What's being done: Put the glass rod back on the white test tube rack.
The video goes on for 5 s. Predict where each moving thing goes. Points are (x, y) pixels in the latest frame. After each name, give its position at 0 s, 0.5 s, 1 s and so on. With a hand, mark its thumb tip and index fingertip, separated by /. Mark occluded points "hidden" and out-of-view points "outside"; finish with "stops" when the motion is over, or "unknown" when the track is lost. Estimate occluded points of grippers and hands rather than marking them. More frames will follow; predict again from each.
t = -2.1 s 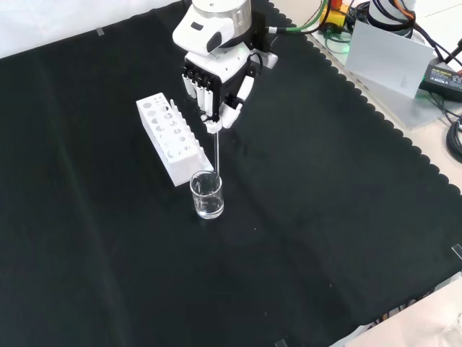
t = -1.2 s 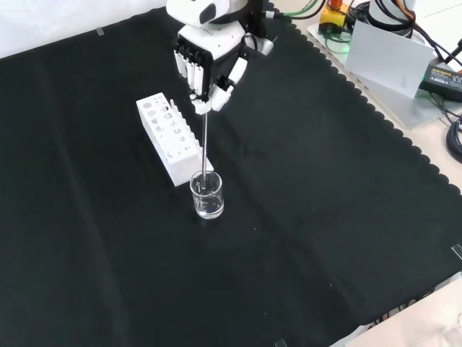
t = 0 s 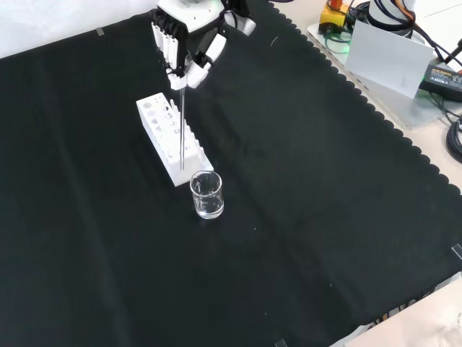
glass rod: (183, 122) (176, 116) (168, 108) (160, 99) (152, 90) (147, 82) (142, 73) (136, 62) (132, 54) (131, 45) (131, 37)
white five-fingered robot hand: (191, 85)/(178, 87) (184, 79)/(171, 81) (174, 72)/(161, 73) (165, 63)/(151, 64) (157, 55)/(143, 55) (151, 47)/(138, 46) (145, 37)/(132, 37) (138, 27)/(126, 26) (134, 18)/(122, 17) (133, 9)/(121, 8) (134, 0)/(122, 0)

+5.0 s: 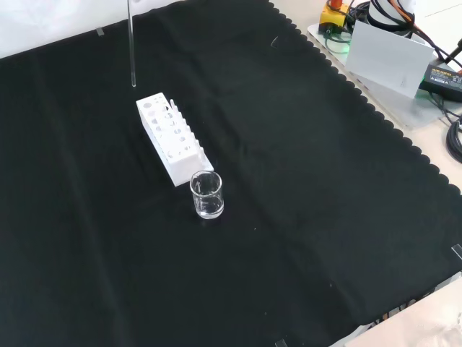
glass rod: (131, 37) (137, 38) (146, 35) (150, 39) (151, 42) (148, 48) (140, 56) (138, 53) (143, 53) (143, 58) (140, 61)
white five-fingered robot hand: (134, 0)/(122, 0) (140, 0)/(128, 0) (149, 0)/(137, 0) (154, 1)/(142, 0) (154, 4)/(142, 2) (150, 10)/(137, 8) (141, 19)/(129, 18) (139, 16)/(127, 15) (144, 16)/(131, 14) (143, 22)/(131, 20) (139, 25)/(127, 23)

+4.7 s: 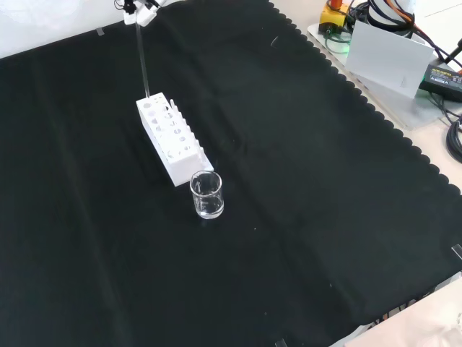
glass rod: (142, 59) (138, 61) (138, 62) (139, 65) (140, 75) (137, 83) (137, 85) (140, 87) (141, 88) (142, 86) (140, 82)
white five-fingered robot hand: (142, 24)/(130, 22) (137, 25)/(125, 25) (137, 26)/(125, 25) (137, 29)/(125, 29) (135, 42)/(124, 42) (130, 50)/(119, 51) (128, 54)/(118, 55) (132, 57)/(121, 58) (134, 58)/(124, 59) (138, 57)/(124, 58) (138, 50)/(120, 51)

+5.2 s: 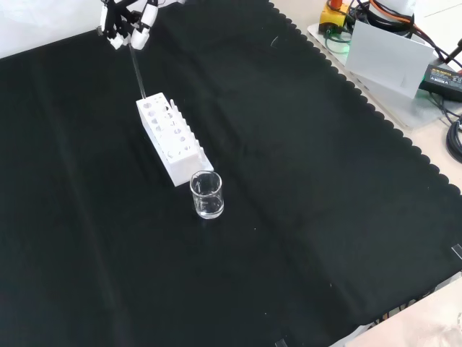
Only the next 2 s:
glass rod: (139, 80) (142, 86) (143, 91) stops

